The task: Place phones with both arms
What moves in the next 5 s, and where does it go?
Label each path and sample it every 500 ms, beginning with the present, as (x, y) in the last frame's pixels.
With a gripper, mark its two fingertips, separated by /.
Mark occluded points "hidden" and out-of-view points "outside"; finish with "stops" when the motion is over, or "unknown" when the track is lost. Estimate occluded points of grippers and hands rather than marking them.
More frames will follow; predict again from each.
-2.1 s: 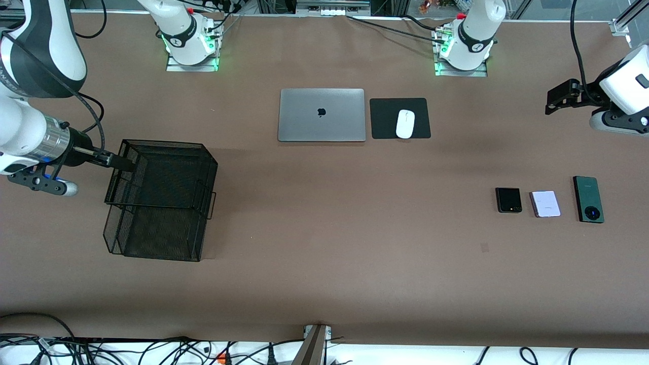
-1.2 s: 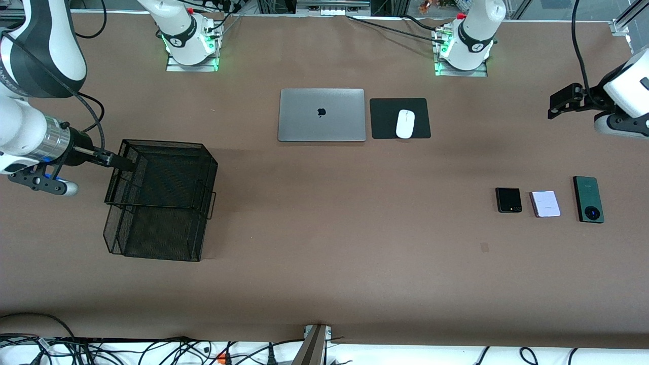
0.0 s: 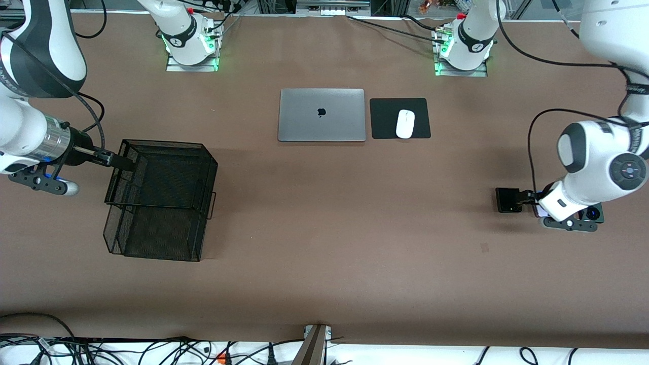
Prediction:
small black folded phone: (508, 200) (508, 200) (508, 200) (508, 200) (507, 201) (499, 212) (418, 207) hidden hidden (311, 192) (311, 192)
robot's left gripper: (520, 202)/(550, 206) (504, 200)/(532, 203) (494, 199)/(520, 200) (497, 200)/(522, 199) (498, 202)/(518, 200) (490, 212)/(511, 210) (412, 207)/(434, 203) (331, 195)/(353, 193) (299, 188)/(321, 188) (300, 191)/(322, 191) (311, 198)/(339, 194)

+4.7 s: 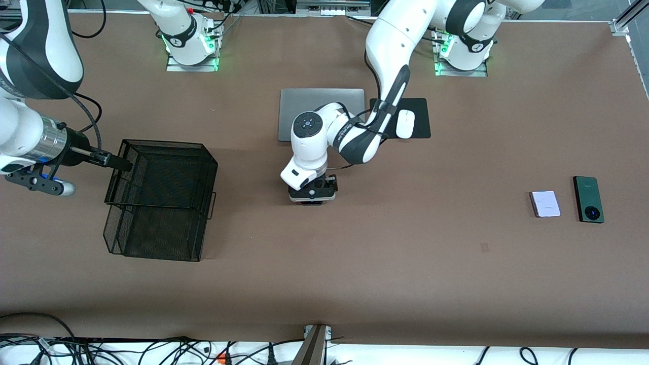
small black folded phone: (311, 192) (311, 192) (311, 192) (311, 192) (311, 192) (311, 192) (292, 190) (238, 186) (185, 183) (140, 179) (137, 174)
lavender folded phone: (545, 204) (545, 204) (545, 204) hidden hidden (545, 204) (545, 204) (546, 205) (546, 206) (539, 210) (495, 219)
robot's left gripper: (300, 195)/(326, 194) (338, 192)/(367, 188) (419, 192)/(451, 194) (489, 198)/(523, 204) (540, 202)/(574, 207) (556, 198)/(586, 200) (541, 199)/(570, 200) (534, 202)/(559, 201) (534, 204)/(557, 203) (530, 208)/(550, 207) (487, 221)/(508, 219)
robot's right gripper: (98, 158)/(129, 168) (132, 156)/(164, 162) (224, 166)/(255, 166) (283, 183)/(312, 184) (295, 190)/(322, 190) (298, 192)/(324, 191) (301, 192)/(322, 192) (274, 201)/(298, 203) (183, 184)/(210, 188) (129, 174)/(155, 177) (129, 166)/(152, 168)

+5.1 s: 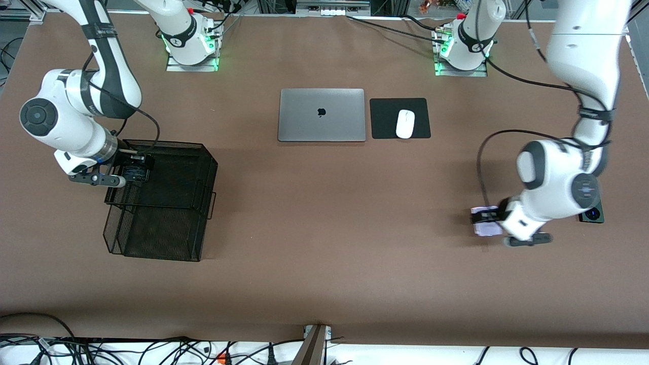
lavender folded phone: (486, 221) (391, 201) hidden hidden (312, 193) hidden (312, 193) (312, 193) (312, 193) hidden hidden
robot's left gripper: (471, 220)/(493, 218) (382, 198)/(406, 197) (314, 185)/(337, 183) (303, 192)/(325, 191) (300, 192)/(324, 191) (322, 200)/(349, 196) (386, 204)/(416, 203) (458, 206)/(489, 211) (529, 207)/(561, 210) (586, 203)/(620, 206) (591, 202)/(622, 206)
robot's right gripper: (127, 165)/(150, 167) (128, 169)/(152, 173) (122, 172)/(150, 176) (114, 171)/(143, 174) (114, 170)/(144, 174) (125, 170)/(156, 172) (205, 168)/(237, 171) (288, 185)/(316, 187) (296, 192)/(324, 192) stops

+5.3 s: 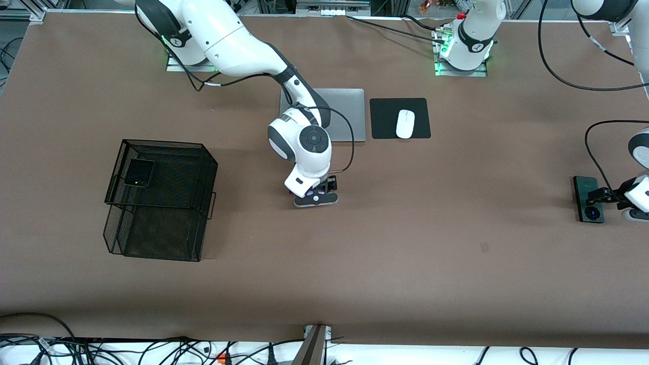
lavender folded phone: hidden hidden (241, 199) (202, 210) (159, 222) stops
dark green smartphone: (588, 199) (588, 199) (588, 199) (587, 200) (586, 201) (576, 207) (541, 216) (481, 219) (410, 209) hidden (318, 198)
robot's left gripper: (589, 203)/(618, 207) (580, 204)/(606, 206) (575, 202)/(601, 203) (578, 203)/(600, 204) (578, 204)/(599, 205) (572, 210)/(592, 210) (528, 221)/(547, 219) (476, 226)/(497, 225) (398, 214)/(420, 212) (334, 196)/(355, 194) (311, 202)/(333, 201)
robot's right gripper: (300, 195)/(325, 193) (300, 196)/(322, 194) (230, 195)/(258, 197) (155, 204)/(184, 206) (138, 222)/(165, 222) (143, 222)/(167, 222) (142, 224)/(166, 224) (142, 226)/(166, 227) (142, 226)/(169, 226) (139, 221)/(167, 221) (118, 195)/(149, 196)

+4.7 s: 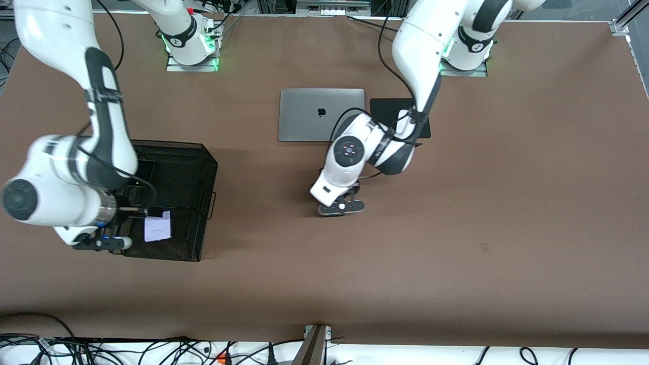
dark green smartphone: hidden (318, 198) (318, 198) (318, 198) (318, 198) (318, 198) (318, 198) (318, 198) (318, 198) (273, 195) (220, 193)
robot's left gripper: (320, 196)/(342, 195) (309, 202)/(331, 200) (307, 204)/(333, 202) (352, 215)/(381, 211) (421, 208)/(453, 206) (527, 184)/(564, 188) (575, 148)/(616, 158) (560, 145)/(601, 152) (542, 141)/(583, 146) (543, 132)/(585, 136) (543, 126)/(585, 131)
robot's right gripper: (131, 213)/(159, 213) (121, 188)/(152, 190) (131, 185)/(162, 187) (169, 178)/(200, 181) (260, 185)/(290, 190) (299, 194)/(326, 197) (304, 197)/(331, 198) (303, 198)/(329, 197) (306, 198)/(328, 198) (291, 204)/(313, 204) (212, 197)/(239, 199)

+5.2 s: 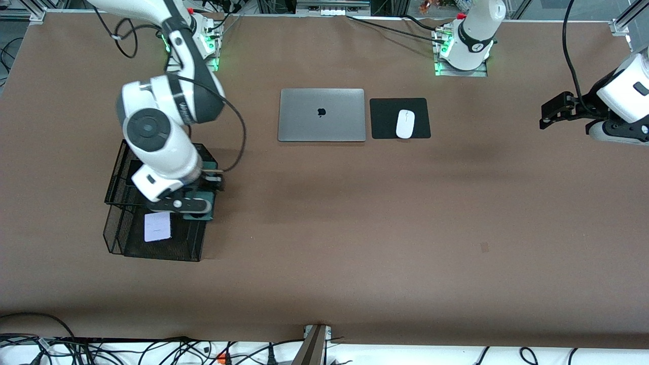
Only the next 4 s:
dark green smartphone: (201, 192) (190, 184) (179, 177) stops
robot's left gripper: (542, 125)/(584, 129) (528, 121)/(570, 126) stops
robot's right gripper: (186, 190)/(213, 191) (157, 171)/(182, 173) (164, 170)/(187, 172) (167, 174)/(189, 176) (152, 175)/(181, 179) (114, 168)/(148, 175) (90, 163)/(123, 172) (78, 160)/(114, 167) (77, 167)/(111, 173)

